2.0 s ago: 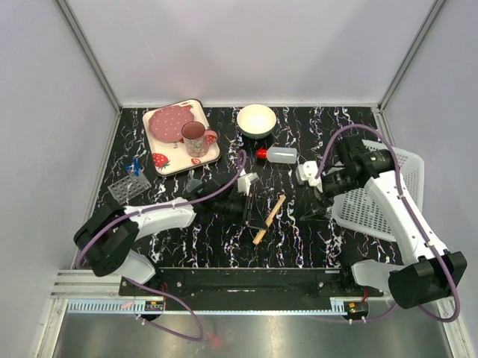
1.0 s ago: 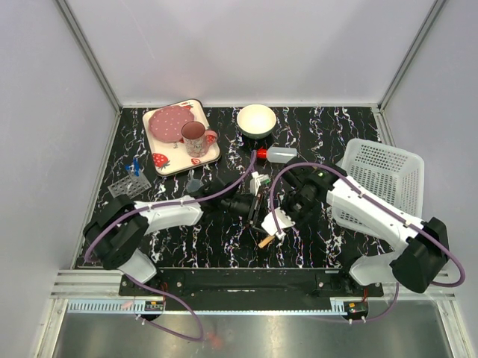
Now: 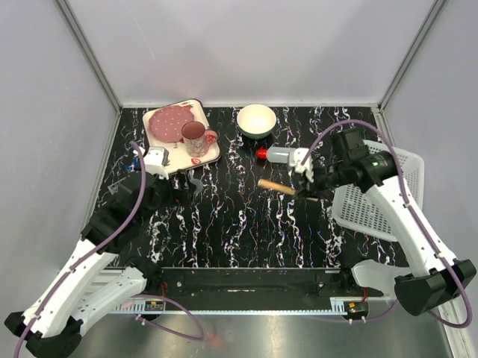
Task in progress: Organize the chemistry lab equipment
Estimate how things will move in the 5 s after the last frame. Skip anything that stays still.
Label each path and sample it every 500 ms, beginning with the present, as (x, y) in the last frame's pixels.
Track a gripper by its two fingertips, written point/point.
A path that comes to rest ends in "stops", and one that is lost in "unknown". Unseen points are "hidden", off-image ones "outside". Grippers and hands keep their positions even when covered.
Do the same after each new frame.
wooden test tube clamp: (288, 191) (314, 180) (340, 176) (365, 172) (365, 176) (352, 187) stops
clear plastic funnel: (195, 186) (195, 186) (195, 186) (195, 186) (195, 186) (195, 186) (195, 186) hidden hidden (195, 186) (225, 190)
robot's left gripper: (168, 183)/(195, 186) (153, 191)/(181, 193) (153, 190)/(181, 193) (152, 190)/(181, 193) (152, 190)/(181, 193) (153, 190)/(181, 193) (169, 192)/(195, 193) (178, 188)/(202, 185) (184, 175)/(196, 173) (192, 175)/(193, 174) (203, 178)/(203, 178)
robot's right gripper: (294, 193)/(294, 193) (336, 165)/(336, 165) (363, 165)/(363, 165) (362, 179)/(362, 179) (361, 183)/(363, 184) (355, 180)/(369, 186) (348, 170)/(366, 169) (339, 179)/(353, 175) stops

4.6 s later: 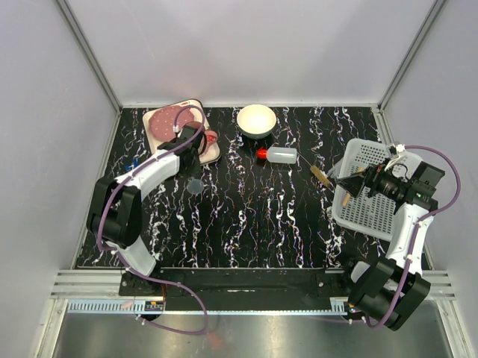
clear plastic funnel: (195, 186) (233, 191) (270, 196) (283, 204) (288, 204) (288, 198) (305, 190) (328, 177) (353, 177) (365, 186) (368, 194)
robot's left gripper: (193, 175)/(193, 175) (212, 180)/(212, 180) (257, 189)/(257, 189) (270, 196)/(270, 196) (276, 195)/(276, 195) (278, 191)/(277, 187) (250, 175)/(252, 170) (206, 174)/(225, 173) (183, 185)/(205, 183) (179, 187)/(202, 187) (177, 189)/(201, 189)
robot's right gripper: (338, 180)/(351, 175) (334, 183)/(347, 175) (309, 201)/(313, 180) (302, 205)/(301, 182) (295, 208)/(295, 189) (291, 198)/(291, 198) (309, 191)/(309, 191) (333, 178)/(333, 178) (358, 180)/(358, 180) (370, 184)/(370, 184) (373, 191)/(373, 191)

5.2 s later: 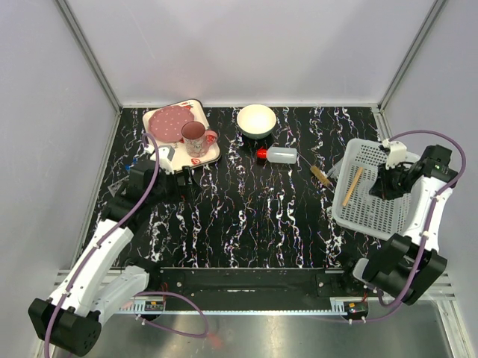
clear plastic funnel: (367, 195) (365, 198) (364, 200) (364, 200) hidden hidden hidden (364, 200) (358, 203) (353, 204) (351, 204)
test tube brush: (316, 172) (316, 172) (316, 172) (316, 172) (316, 172) (316, 172) (312, 172) (330, 146) (362, 186) (370, 196) (364, 194)
robot's right gripper: (372, 192)/(372, 192) (368, 195)/(374, 193) (365, 179)/(381, 174) (316, 164)/(329, 156) (308, 166)/(319, 162) (308, 167)/(311, 166) (305, 165)/(305, 165) (325, 134)/(325, 134) (372, 169)/(372, 169) (371, 185)/(382, 187) (327, 163)/(341, 145)

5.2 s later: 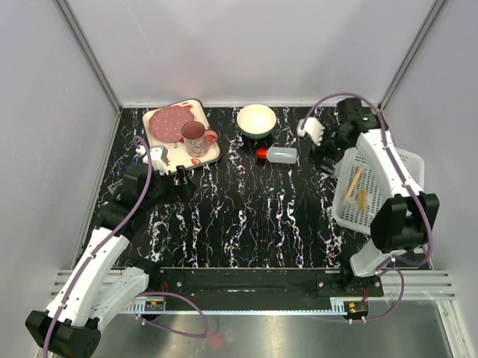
wooden test tube clamp: (352, 187) (352, 187) (354, 191) (357, 195) (357, 196) (357, 196) (357, 196) (357, 196) (357, 196) hidden hidden
clear plastic funnel: (351, 204) (351, 204) (353, 208) (354, 213) (355, 214) (355, 214) (355, 214) (355, 214) (355, 214) hidden hidden
test tube brush: (362, 194) hidden hidden hidden (367, 205) stops
bundle of clear pipettes: (340, 165) (340, 166) (338, 168) (336, 168) (332, 158) (367, 182) (382, 207) (379, 206) hidden hidden (385, 207)
white perforated basket: (378, 190) (378, 190) (380, 195) (383, 200) stops
robot's right gripper: (318, 170)/(325, 148) (330, 179)/(327, 159) (332, 179)/(331, 169) (319, 172)/(319, 171) (309, 141)/(309, 140) (362, 166)/(362, 165) (373, 189)/(380, 186) (347, 160)/(364, 149) (296, 174)/(300, 153) (284, 162)/(288, 141) (280, 167)/(283, 151)

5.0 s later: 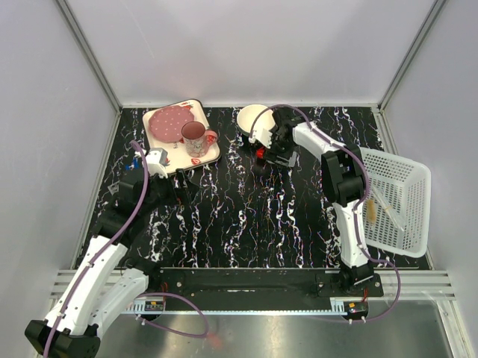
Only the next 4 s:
test tube brush: (370, 205) (370, 205) (370, 205) (370, 205) (370, 205) (375, 207) (391, 215) stops
bundle of clear pipettes: (385, 207) (385, 207) (385, 207) (385, 207) (386, 207) (391, 207) (400, 204) stops
wash bottle with red cap: (278, 157) (295, 160) (316, 162) (339, 166) (361, 174) (377, 193) (378, 206) stops
robot's left gripper: (175, 186)/(198, 187) (174, 185)/(197, 187) (173, 185)/(196, 186) (174, 184)/(197, 186) (173, 184)/(196, 186) (173, 184)/(196, 186) (171, 184)/(194, 186) (147, 162)/(175, 163) (139, 165)/(167, 166)
robot's right gripper: (280, 167)/(283, 153) (283, 173)/(287, 165) (311, 168)/(318, 161) (334, 174)/(343, 169) (357, 182)/(368, 179) (364, 196)/(387, 195) (376, 171)/(403, 173) (395, 136)/(425, 144) (393, 136)/(423, 143)

